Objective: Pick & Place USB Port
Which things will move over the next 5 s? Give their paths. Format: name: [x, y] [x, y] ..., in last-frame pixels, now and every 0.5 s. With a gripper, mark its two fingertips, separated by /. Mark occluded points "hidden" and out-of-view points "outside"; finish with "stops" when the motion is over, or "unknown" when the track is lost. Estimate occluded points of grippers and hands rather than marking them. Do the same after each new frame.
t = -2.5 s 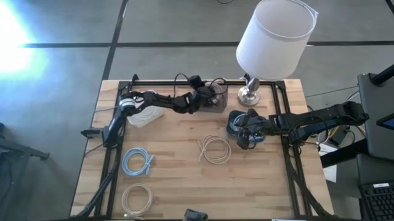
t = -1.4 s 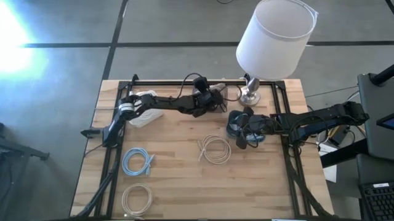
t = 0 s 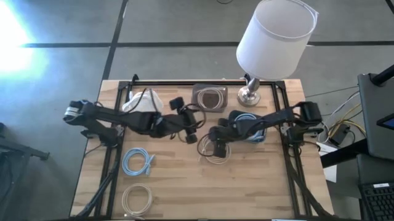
coiled beige cable: [215, 150] [215, 147] [211, 134] [208, 110] [207, 94] [209, 94] stops
robot's left gripper: [197, 107]/[201, 116] [192, 120]/[196, 128] [191, 122]/[194, 129] [191, 122]/[195, 129] [191, 122]/[195, 129] [191, 122]/[195, 129] [191, 122]/[195, 129] [191, 122]/[194, 130] [189, 124]/[193, 130] [162, 142]/[164, 148] [138, 148]/[140, 153]
robot's right gripper: [213, 143]/[214, 138] [214, 139]/[215, 134] [212, 133]/[212, 133] [218, 99]/[218, 99] [221, 88]/[221, 88] [219, 90]/[221, 88] [211, 96]/[214, 92] [217, 113]/[219, 109] [230, 133]/[231, 128] [236, 135]/[237, 130] [236, 134]/[237, 130]

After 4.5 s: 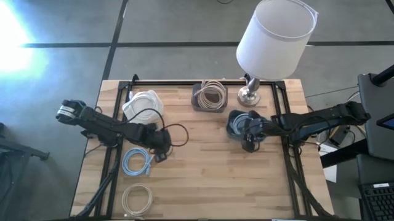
coiled blue cable: [137, 161] [137, 161] [146, 161] [155, 159] [167, 149] [179, 138] [189, 128] [189, 126] [189, 124] [199, 118] [218, 119]
robot's left gripper: [165, 141]/[167, 148] [139, 149]/[141, 153] [137, 150]/[138, 154] [156, 146]/[156, 147] [179, 116]/[180, 117] [179, 115]/[180, 115] [179, 114]/[180, 114] [177, 113]/[178, 114] [178, 113]/[179, 114] [181, 118]/[183, 119] [182, 120]/[184, 122]
robot's right gripper: [236, 135]/[237, 130] [236, 134]/[237, 130] [236, 134]/[237, 130] [232, 133]/[233, 128] [224, 130]/[225, 126] [212, 131]/[212, 127] [199, 136]/[200, 131] [197, 135]/[198, 128] [190, 130]/[192, 123] [199, 123]/[200, 122] [218, 114]/[219, 113]

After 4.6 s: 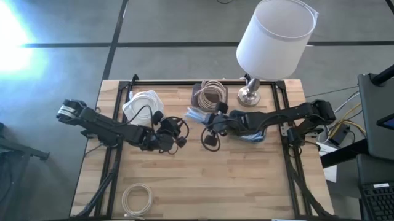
coiled blue cable: [201, 116] [224, 121] [241, 125] [245, 127] [243, 128] [244, 128] [245, 129] [243, 130] [243, 129] [245, 127] [246, 125]
robot's right gripper: [203, 121]/[203, 120] [226, 113]/[227, 112] [242, 129]/[242, 128] [245, 136]/[245, 135] [243, 135]/[243, 134] [250, 123]/[252, 119] [251, 122]/[252, 119] [251, 123]/[251, 122] [251, 128]/[251, 127] [254, 118]/[256, 115] [255, 117]/[257, 111]

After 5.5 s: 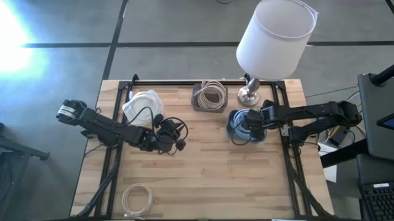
coiled beige cable: [137, 200] [137, 200] [137, 200] [137, 200] [137, 200] [137, 200] [137, 200] [137, 200] [137, 200] [140, 199] [156, 181]
robot's left gripper: [183, 123]/[184, 125] [183, 123]/[184, 124] [183, 123]/[184, 124] [183, 123]/[184, 125] [188, 139]/[189, 140] [174, 177]/[174, 179] [151, 182]/[152, 184] [149, 187]/[149, 189] [142, 188]/[143, 190] [142, 184]/[143, 191] [158, 175]/[158, 175]
robot's right gripper: [257, 122]/[260, 116] [258, 124]/[261, 118] [260, 122]/[263, 116] [252, 121]/[256, 116] [230, 150]/[228, 143] [231, 153]/[230, 146] [232, 153]/[231, 146] stops

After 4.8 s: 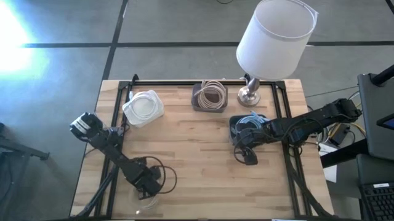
coiled beige cable: [144, 196] [173, 157] [205, 118] [209, 93] stops
robot's left gripper: [146, 183]/[146, 184] [179, 150]/[179, 150] [195, 104]/[196, 105] [196, 83]/[197, 83] [199, 87]/[202, 89] [199, 88]/[202, 92] [176, 101]/[178, 106] [159, 111]/[161, 116] [152, 114]/[153, 119] [152, 118]/[153, 123] [154, 121]/[155, 126]
robot's right gripper: [235, 153]/[233, 146] [232, 153]/[231, 146] [232, 153]/[230, 146] [232, 153]/[230, 146] [232, 153]/[230, 146] [232, 148]/[230, 141] [246, 141]/[244, 133] [254, 137]/[252, 129] [257, 137]/[255, 129] [258, 139]/[256, 131] [253, 142]/[251, 135]

